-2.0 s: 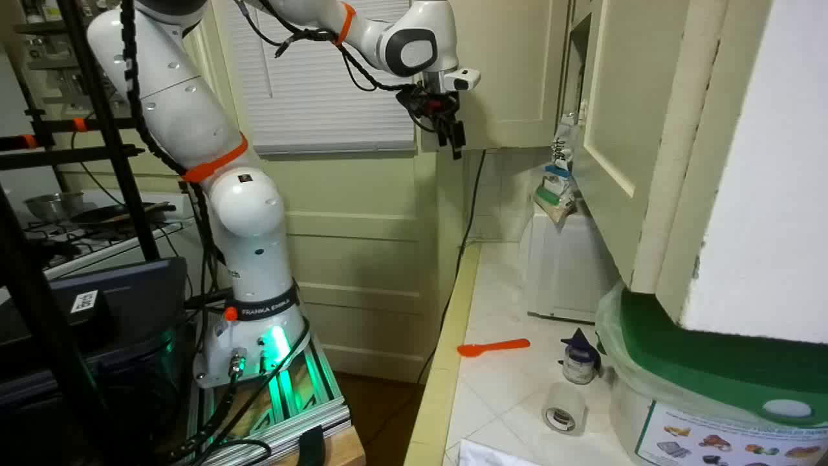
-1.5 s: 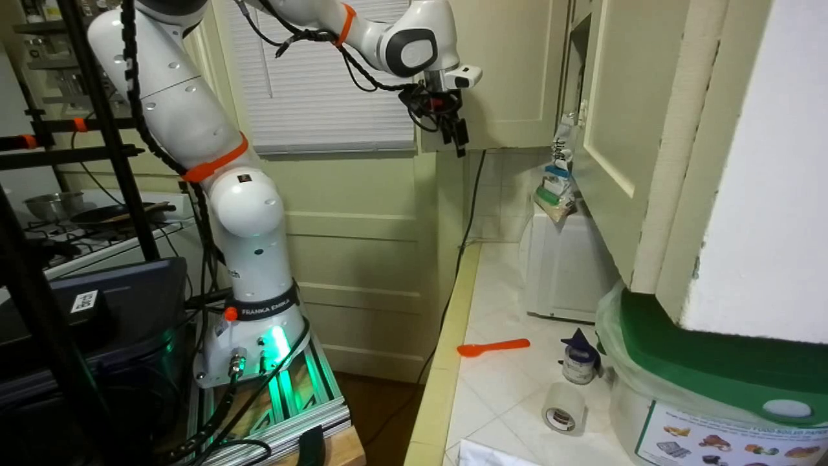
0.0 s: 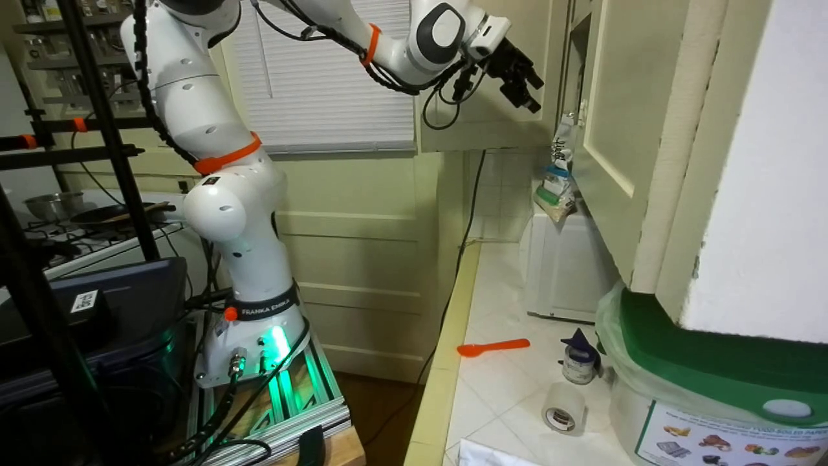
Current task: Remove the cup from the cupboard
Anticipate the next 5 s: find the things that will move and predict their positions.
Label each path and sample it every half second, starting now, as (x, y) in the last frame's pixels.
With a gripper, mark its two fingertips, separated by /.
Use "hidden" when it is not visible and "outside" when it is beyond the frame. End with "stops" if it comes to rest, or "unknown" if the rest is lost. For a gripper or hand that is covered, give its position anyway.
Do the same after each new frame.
gripper: (539, 110)/(540, 88) (534, 123)/(526, 110) (532, 129)/(516, 122) (543, 123)/(523, 123) (544, 128)/(519, 134) (544, 127)/(517, 134) (548, 123)/(520, 132) (570, 103)/(540, 124) (585, 95)/(558, 123) (592, 89)/(566, 120) (600, 81)/(575, 113)

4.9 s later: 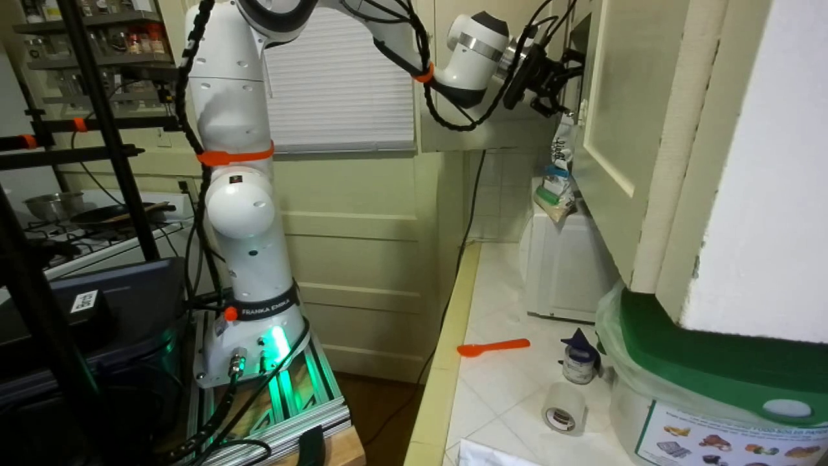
gripper: (599, 81)/(575, 113) (606, 83)/(582, 115) (611, 78)/(588, 111) (615, 84)/(596, 111) (614, 84)/(608, 93) (617, 82)/(603, 103) (619, 72)/(595, 105) (621, 78)/(595, 108) (622, 86)/(605, 103) (613, 96)/(610, 99) (607, 107)/(605, 108)

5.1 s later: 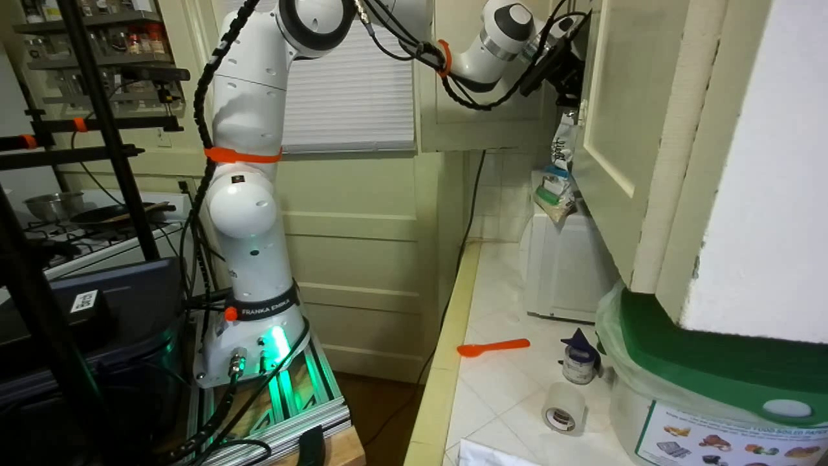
gripper: (607, 107)/(605, 109) (600, 103)/(598, 104) (589, 96)/(587, 97) (580, 92)/(579, 93) (571, 95)/(569, 96) (570, 94)/(568, 95) (571, 93)/(567, 94) (582, 88)/(559, 94) (587, 90)/(554, 99) (586, 103)/(565, 109) (578, 107)/(575, 108)

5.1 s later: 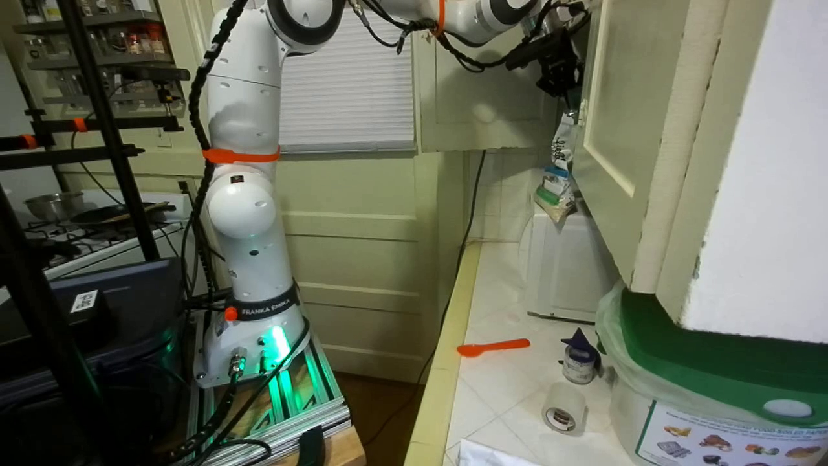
translucent green plastic cup: (582, 105) (577, 105) (558, 109) (532, 123) (506, 142) (497, 157) (495, 172) (492, 186) (492, 198) (493, 209) (494, 220)
gripper: (577, 108)/(575, 108) (574, 106)/(571, 107) (549, 102)/(547, 103) (516, 116)/(514, 117) (490, 138)/(488, 139) (483, 152)/(481, 153) (483, 156)/(480, 157) (480, 178)/(478, 178) (475, 192)/(473, 192) (478, 204)/(476, 204) (480, 213)/(478, 213)

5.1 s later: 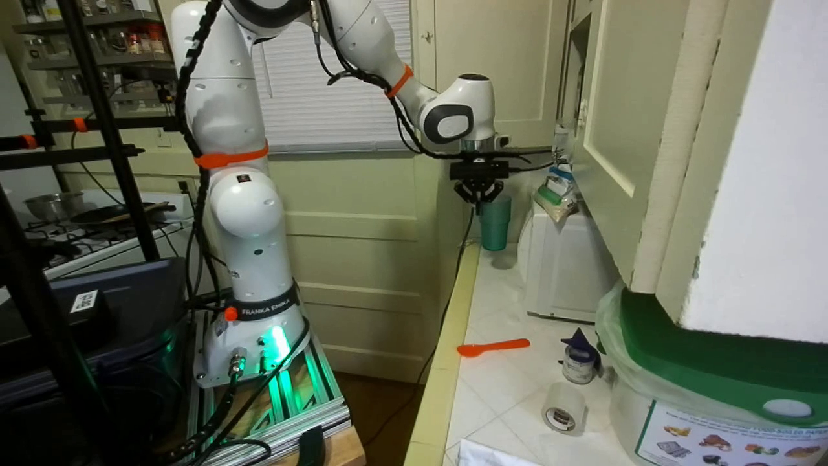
translucent green plastic cup: (494, 221) (491, 225) (488, 229) (489, 232) (491, 241) (492, 251) stops
gripper: (481, 215)/(479, 215) (482, 220)/(480, 220) (475, 220)/(473, 220) (479, 220)/(477, 219) (480, 230)/(478, 229) (484, 239)/(483, 239) (489, 242)/(487, 241) (497, 242)/(483, 236) (502, 240)/(480, 231) (504, 232)/(481, 224) (505, 213)/(482, 207)

